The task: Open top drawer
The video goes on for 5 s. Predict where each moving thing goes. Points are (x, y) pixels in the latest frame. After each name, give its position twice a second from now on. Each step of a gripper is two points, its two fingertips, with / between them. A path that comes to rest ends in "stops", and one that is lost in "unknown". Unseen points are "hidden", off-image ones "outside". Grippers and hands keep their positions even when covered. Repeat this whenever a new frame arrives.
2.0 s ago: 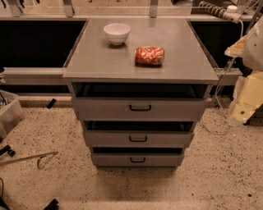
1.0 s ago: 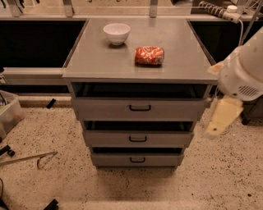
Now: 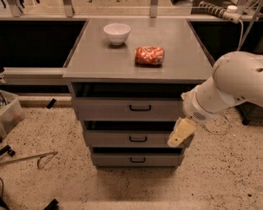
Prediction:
robot gripper: (182, 96)/(171, 145) (182, 95)/(169, 143) (176, 96)/(164, 140) (169, 96)/(158, 137) (163, 97)/(152, 136) (160, 95)/(148, 133) (157, 93)/(145, 131) (156, 91)/(144, 130) (154, 93)/(143, 131) (160, 96)/(152, 134) (167, 100)/(163, 139)

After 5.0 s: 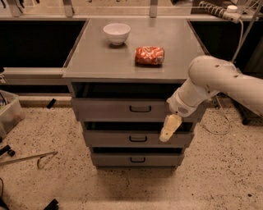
robot gripper: (167, 100)/(163, 139) (168, 101)/(164, 141) (164, 99)/(160, 138) (162, 97)/(156, 136) (160, 96)/(152, 135) (156, 94)/(150, 134) (152, 91)/(147, 133) (150, 96)/(146, 135) (150, 96)/(146, 136) (154, 99)/(151, 138) (155, 102)/(152, 141)

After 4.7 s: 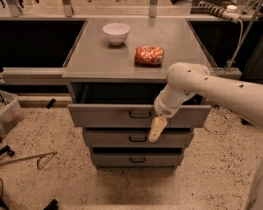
grey top drawer: (139, 108) (140, 108) (140, 109) (140, 111) (140, 115) (140, 117) (140, 120) (140, 125) (140, 127) (140, 131) (141, 134)
robot gripper: (155, 101)/(152, 140) (155, 102)/(152, 142) (155, 104)/(152, 144) (155, 107)/(153, 148) (154, 113)/(154, 155) (157, 118)/(156, 165) (160, 123)/(159, 172) (165, 132)/(161, 182) (166, 136)/(163, 187) (167, 143)/(165, 195) (168, 148)/(168, 201)

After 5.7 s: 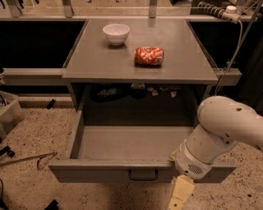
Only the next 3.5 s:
grey top drawer: (141, 137) (141, 141) (141, 144) (141, 144) (141, 144) (141, 145) (141, 149) (142, 154)
robot gripper: (171, 156)/(172, 208) (178, 166)/(182, 208) (185, 176)/(191, 208) (176, 159)/(179, 208) (171, 160)/(174, 208) (168, 167)/(174, 208) (171, 175)/(179, 208) (175, 182)/(184, 208)

